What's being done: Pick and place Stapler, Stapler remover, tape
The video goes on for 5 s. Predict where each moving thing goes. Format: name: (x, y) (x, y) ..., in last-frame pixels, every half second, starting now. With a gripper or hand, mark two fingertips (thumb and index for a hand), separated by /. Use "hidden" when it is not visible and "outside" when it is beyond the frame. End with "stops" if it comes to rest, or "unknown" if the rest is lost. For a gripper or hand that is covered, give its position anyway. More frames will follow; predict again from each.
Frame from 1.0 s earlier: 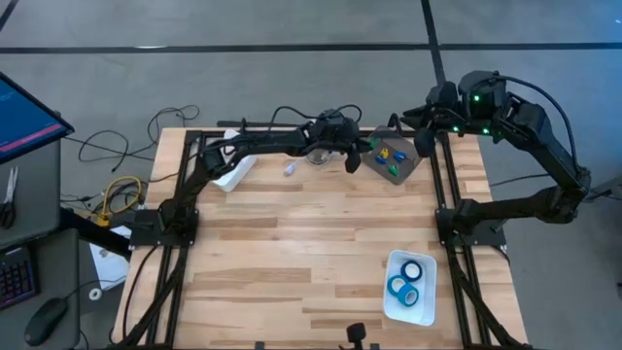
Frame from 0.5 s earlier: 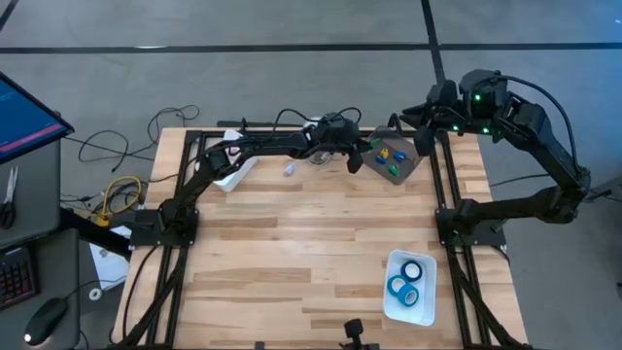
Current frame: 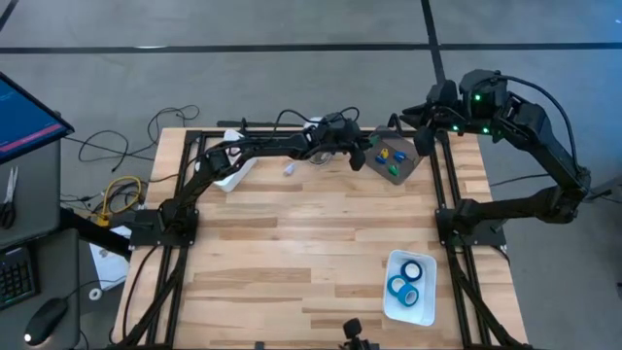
green staple remover: (373, 141) (382, 154) (390, 165) stops
robot's left gripper: (371, 142)/(373, 145) (381, 142)/(384, 149) (369, 133)/(370, 133) (295, 139)/(296, 139) (244, 142)/(244, 142) (215, 159)/(215, 159) (194, 161)/(194, 162) (214, 174)/(214, 174) (215, 180)/(215, 180) (225, 196)/(225, 196) (232, 198)/(232, 198)
robot's right gripper: (400, 117)/(402, 113) (399, 116)/(401, 112) (394, 123)/(396, 119) (409, 119)/(409, 119) (433, 121)/(433, 121) (454, 138)/(454, 138) (447, 150)/(447, 150) (431, 162)/(431, 162) (435, 176)/(435, 176) (414, 187)/(414, 187) (406, 206)/(406, 206)

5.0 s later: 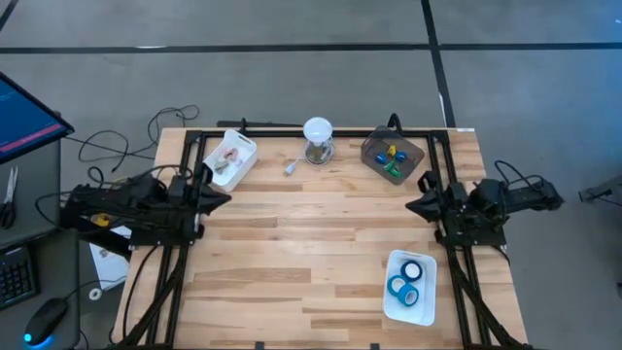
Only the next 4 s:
human hand: outside outside outside outside outside outside outside (9, 327)/(32, 305) (20, 324)/(47, 302)
robot's left gripper: (232, 198)/(232, 198) (226, 198)/(226, 198) (238, 207)/(238, 207) (245, 213)/(245, 213) stops
robot's right gripper: (406, 206)/(406, 206) (403, 210)/(403, 210) (395, 216)/(395, 216) stops

